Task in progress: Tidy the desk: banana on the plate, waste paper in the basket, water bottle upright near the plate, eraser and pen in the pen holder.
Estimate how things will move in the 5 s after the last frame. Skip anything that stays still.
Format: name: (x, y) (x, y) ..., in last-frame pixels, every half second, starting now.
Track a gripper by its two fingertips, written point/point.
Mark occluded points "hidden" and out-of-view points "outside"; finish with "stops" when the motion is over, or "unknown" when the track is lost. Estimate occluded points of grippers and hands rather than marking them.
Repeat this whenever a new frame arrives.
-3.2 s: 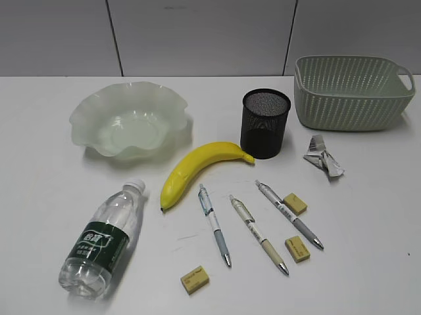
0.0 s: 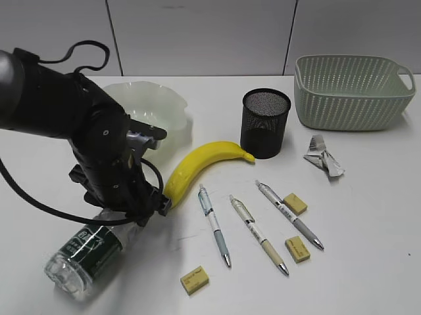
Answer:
yellow banana: (197, 165) (197, 165) (197, 165) (199, 165) (190, 133) (141, 109) (130, 119) stops
robot's left gripper: (119, 208)/(142, 217) (124, 177)/(161, 191) (168, 152)/(200, 162) (182, 165)/(201, 172) (175, 140)/(193, 147) (113, 97)/(131, 101) (107, 104)/(137, 110) outside/(29, 89) outside stops
robot's right gripper: outside outside outside outside outside outside outside outside outside outside (391, 154)/(418, 149)

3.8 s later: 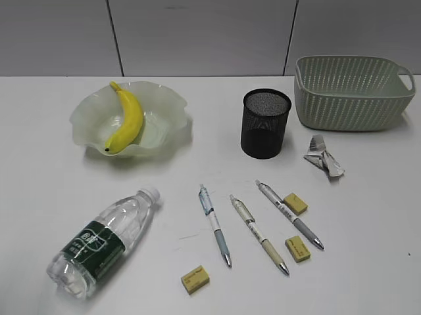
crumpled waste paper: (323, 157) (323, 157) (323, 157) (324, 158) (332, 136) (356, 59) hidden hidden hidden hidden hidden
robot's left gripper: outside outside outside outside outside outside outside outside outside (49, 160)/(83, 175) (120, 200)/(148, 218)
robot's right gripper: outside outside outside (330, 157)/(354, 150) (330, 167)/(334, 166) (369, 55)/(370, 55) (364, 49)/(396, 44) outside outside stops

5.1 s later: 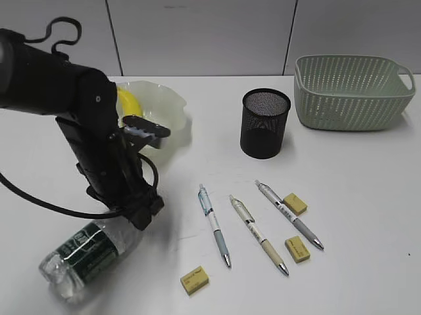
clear water bottle with green label: (97, 243) (97, 220) (96, 197) (95, 181) (88, 188) stops
grey pen: (289, 215) (289, 215) (289, 215) (289, 215) (289, 215) (289, 215) (289, 215) (289, 215) (289, 215) (289, 215) (284, 183)
robot's left gripper: (120, 209)/(142, 223) (128, 142)/(147, 150) (93, 145)/(114, 153) (96, 149)/(118, 156) (73, 104)/(107, 115) outside outside stops
robot's right gripper: outside outside outside outside outside outside outside outside (300, 156)/(321, 148) (255, 191)/(273, 182) (258, 190)/(265, 187)

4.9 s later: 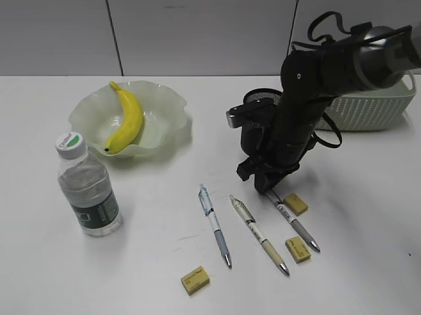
grey pen: (289, 216) (270, 78) (262, 71) (257, 105) stops
blue pen: (215, 226) (215, 226) (215, 226) (215, 226) (215, 226) (215, 226) (215, 226) (215, 226) (216, 225) (228, 189) (246, 150)
robot's left gripper: outside outside outside outside outside outside (98, 91)/(112, 101) (212, 176)/(244, 188) (199, 194)/(224, 196) (214, 185)/(222, 185) outside
robot's right gripper: (260, 190)/(267, 187) (248, 65)/(257, 63) (260, 32)/(269, 30) (255, 31)/(286, 24) (414, 141)/outside outside stops

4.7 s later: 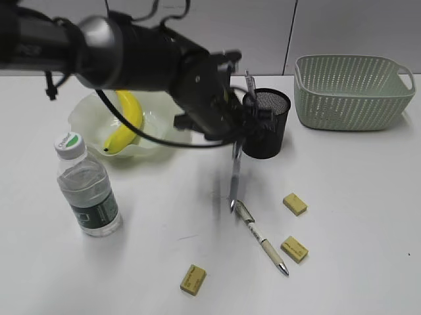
blue pen: (236, 167) (251, 139) (267, 112) (264, 109) (257, 114) stops
beige pen: (259, 234) (259, 234) (259, 234) (259, 234) (259, 234) (259, 234) (259, 234) (259, 234) (260, 235) (257, 174) (261, 85)
robot's left gripper: (234, 140)/(241, 139) outside (286, 27)/(299, 34) (224, 9)/(243, 15) (9, 83)/(41, 94) outside stops
robot's right gripper: outside outside outside outside outside outside outside (258, 183)/(275, 174) (239, 224)/(257, 214) (230, 40)/(238, 37) (258, 53)/(267, 51)

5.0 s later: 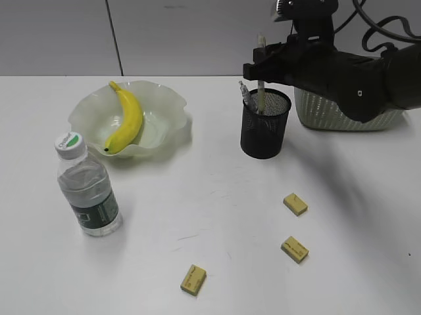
beige pen: (261, 77) (263, 93) (264, 108) (264, 112) stops
tan eraser: (193, 280) (193, 280) (193, 280) (193, 280) (193, 280) (192, 279) (214, 174) (243, 90) (261, 77) hidden hidden
robot's left gripper: outside outside outside outside (174, 227)/(200, 250) (190, 268)/(217, 289) (216, 212)/(226, 220) (245, 70)/(256, 73) (258, 65)/(274, 69) (239, 36)/(263, 44) (121, 39)/(150, 52)
robot's right gripper: (256, 58)/(267, 55) (309, 44)/(342, 34) (335, 140)/outside outside stops

